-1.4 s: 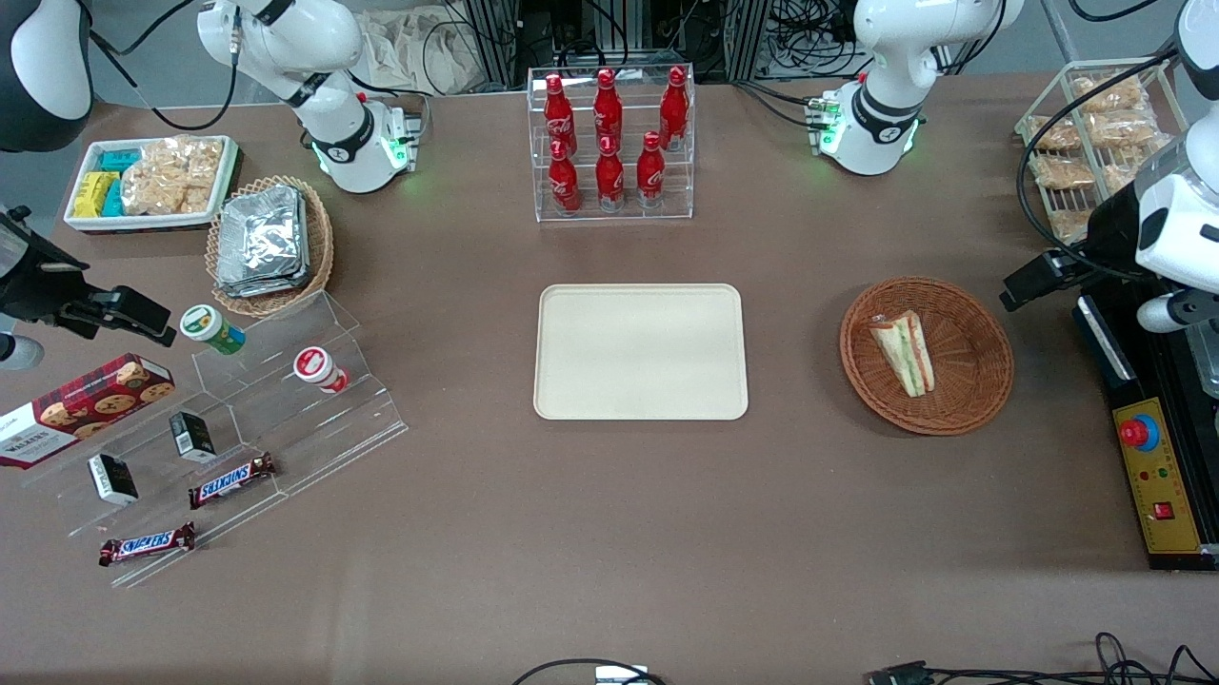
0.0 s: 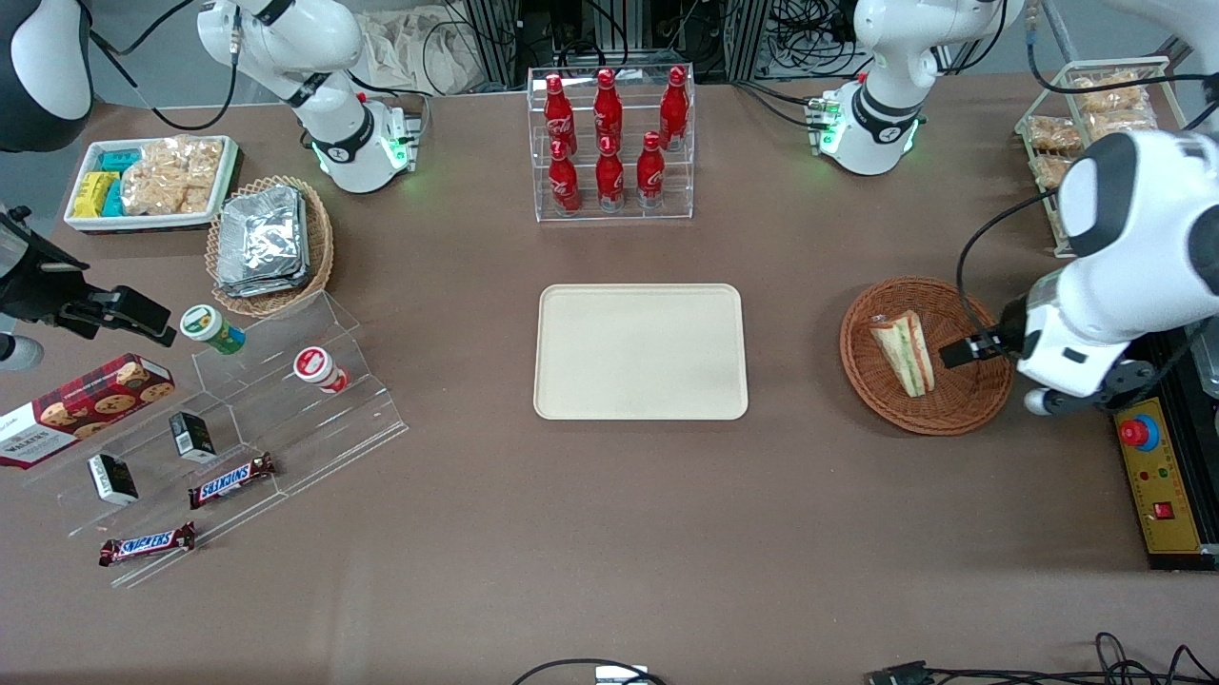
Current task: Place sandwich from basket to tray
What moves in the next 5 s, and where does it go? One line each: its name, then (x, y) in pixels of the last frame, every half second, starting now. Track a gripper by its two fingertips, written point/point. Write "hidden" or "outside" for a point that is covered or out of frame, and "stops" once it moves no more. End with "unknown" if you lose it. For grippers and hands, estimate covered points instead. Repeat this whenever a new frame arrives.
wrapped triangular sandwich: (905, 352) (905, 352) (905, 352) (905, 352) (905, 352) (905, 352) (928, 339) (956, 322) (966, 312) (812, 309) (740, 335)
gripper: (946, 359)/(1006, 339) (901, 352)/(953, 334) (883, 345)/(931, 329) (883, 340)/(930, 325) (880, 342)/(922, 328) (885, 342)/(917, 333) (910, 328)/(920, 325) (961, 298)/(971, 295) (958, 287)/(969, 285) (794, 275)/(805, 272) (719, 320)/(728, 319)

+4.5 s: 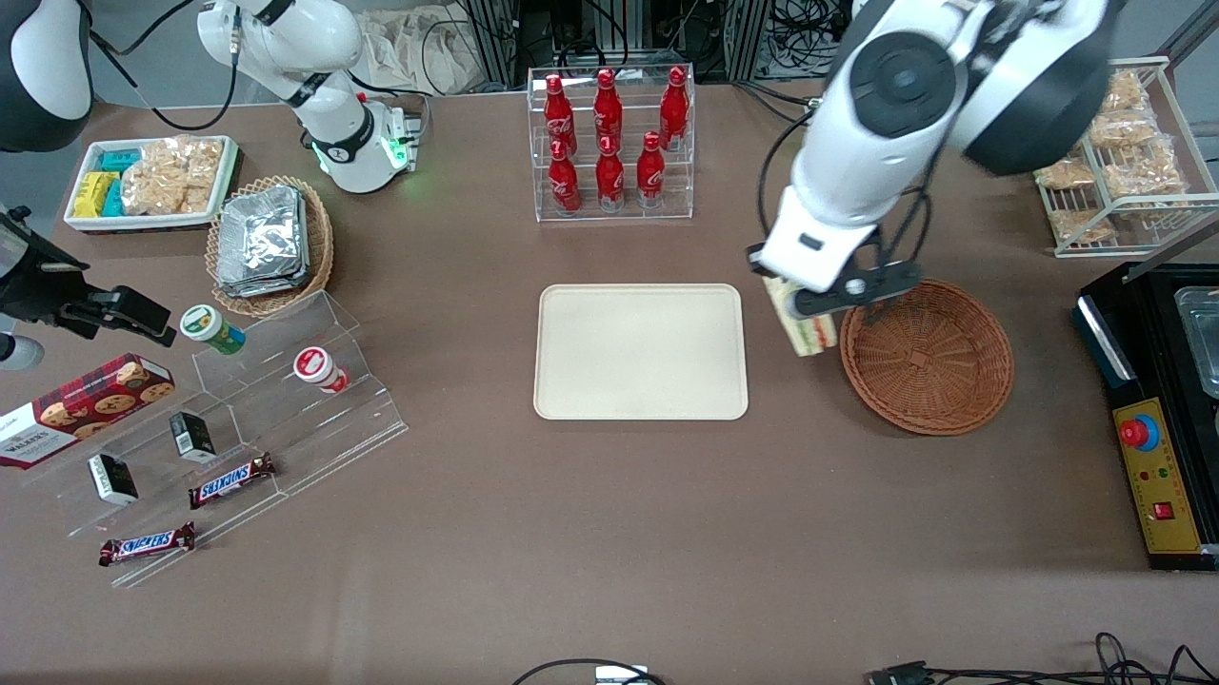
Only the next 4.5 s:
wrapped triangular sandwich: (800, 308) (735, 338) (716, 347) stops
gripper: (784, 277)/(795, 274) (718, 321)/(727, 320) (710, 328)/(719, 327) (710, 326)/(718, 326) (703, 327)/(728, 326) (706, 324)/(761, 323) (759, 313)/(828, 305) (881, 322)/(958, 310) (992, 310)/(1071, 300) (1015, 293)/(1091, 283)

